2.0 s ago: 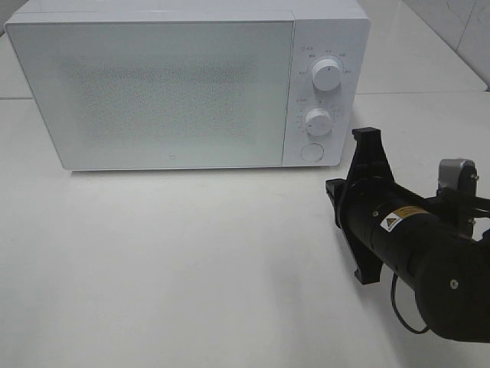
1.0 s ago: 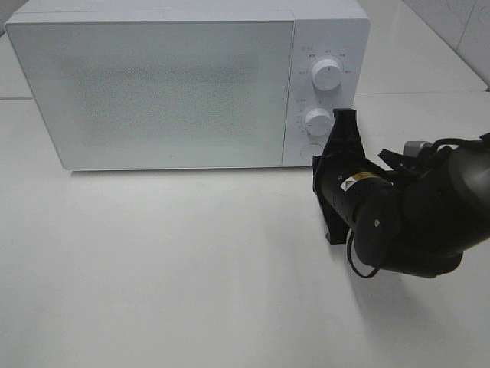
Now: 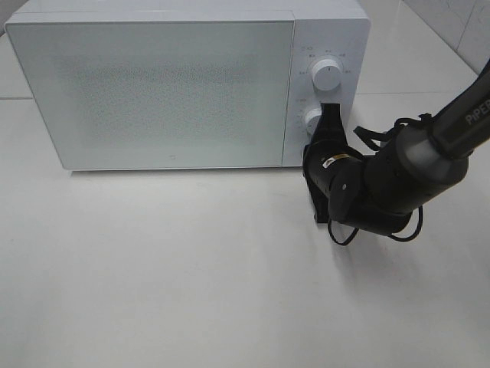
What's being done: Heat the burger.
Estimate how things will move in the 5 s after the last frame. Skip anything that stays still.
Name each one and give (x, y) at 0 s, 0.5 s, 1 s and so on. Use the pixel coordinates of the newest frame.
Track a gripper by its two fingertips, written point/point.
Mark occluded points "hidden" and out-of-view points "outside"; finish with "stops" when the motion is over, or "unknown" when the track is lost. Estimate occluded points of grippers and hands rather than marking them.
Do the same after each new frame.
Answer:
white microwave door: (163, 95) (163, 95) (157, 110) (130, 140) (115, 151) (106, 157) stops
right gripper: (312, 149)/(312, 156) (310, 149)/(310, 157) (309, 148)/(309, 156) (309, 148)/(309, 156) (310, 147)/(310, 155) (311, 148)/(312, 156) (312, 157)/(312, 164) (309, 171)/(306, 177) (311, 189)/(309, 199) (348, 189)/(345, 195) (343, 170)/(339, 174)

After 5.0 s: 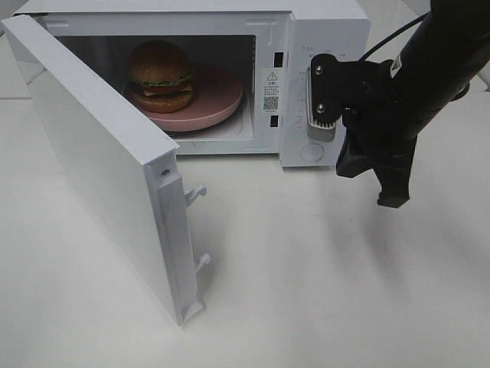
burger: (160, 77) (160, 77) (160, 77) (160, 77) (160, 77) (160, 77) (160, 77) (160, 77) (160, 77) (165, 77) (170, 77)
right gripper: (343, 170)/(339, 174) (345, 156)/(341, 161) (321, 167)/(317, 173) (295, 158)/(291, 168) (261, 145)/(257, 156) (227, 131)/(224, 144) (219, 129)/(216, 145) (211, 128)/(209, 145) (203, 126)/(202, 146) (204, 123)/(204, 137) (206, 121)/(206, 129)

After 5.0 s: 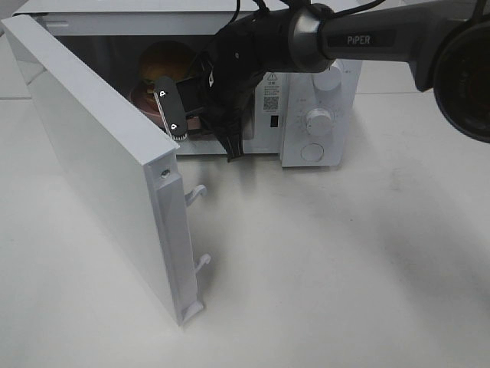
pink plate: (190, 97) (186, 105) (180, 107) (177, 116) (183, 126) (206, 136) (234, 146) (260, 153) (283, 156) (320, 171) (370, 174)
burger: (170, 77) (167, 87) (162, 85) (159, 96) (164, 107) (184, 117) (207, 123) (230, 126) (252, 124) (281, 135) (331, 135)
right gripper: (206, 121)/(206, 129) (207, 132)/(207, 141) (209, 132)/(209, 140) (212, 140)/(212, 149) (223, 151)/(223, 160) (248, 165)/(248, 174) (276, 179)/(276, 189) (301, 193)/(307, 205) (326, 201)/(337, 219) (362, 221)/(373, 241) (411, 227)/(422, 249)

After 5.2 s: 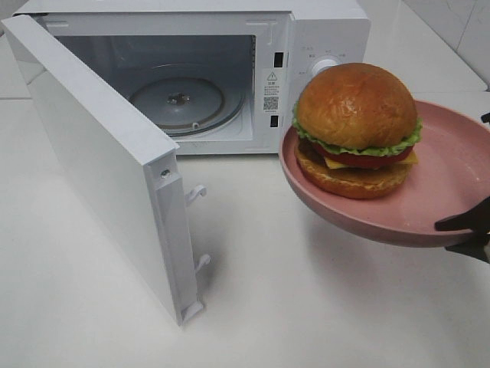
pink plate: (394, 172) (463, 157) (478, 144) (488, 134) hidden hidden hidden hidden hidden hidden (488, 280)
burger: (356, 131) (427, 117) (462, 99) (488, 84) hidden hidden hidden hidden hidden hidden hidden
right gripper: (435, 225)/(445, 248) (482, 210)/(485, 235) outside outside (488, 224)/(488, 243) (488, 219)/(488, 238) (488, 239)/(488, 258) (488, 260)/(488, 277) (487, 278)/(486, 294) (482, 295)/(480, 308) (481, 303)/(474, 317)

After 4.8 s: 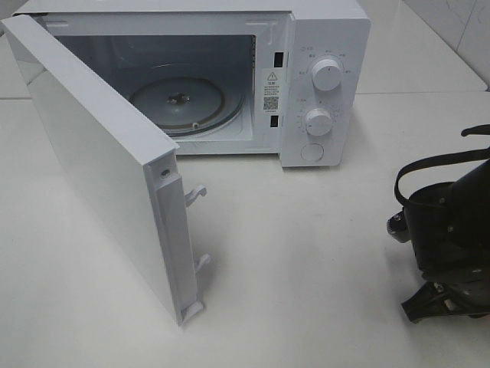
right gripper: (479, 304)/(476, 315) (484, 298)/(468, 318) (488, 281)/(461, 301) (488, 253)/(462, 270) (469, 233)/(447, 247) (486, 242)/(465, 250) outside outside outside outside outside

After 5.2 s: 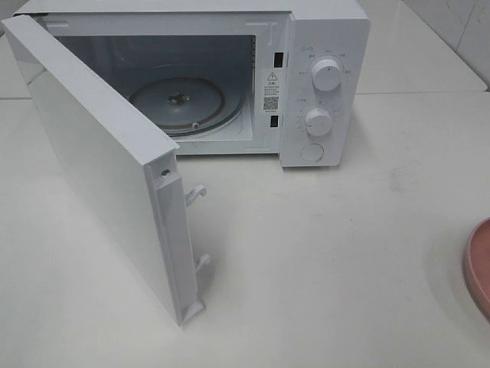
white microwave door: (106, 157) (106, 157) (106, 157) (106, 157) (106, 157) (106, 157) (106, 157) (108, 156) (111, 155) (145, 124) (160, 103)
left gripper: outside outside outside outside outside outside outside outside (66, 134)/(70, 141) (107, 126)/(112, 131) (151, 112)/(156, 116)

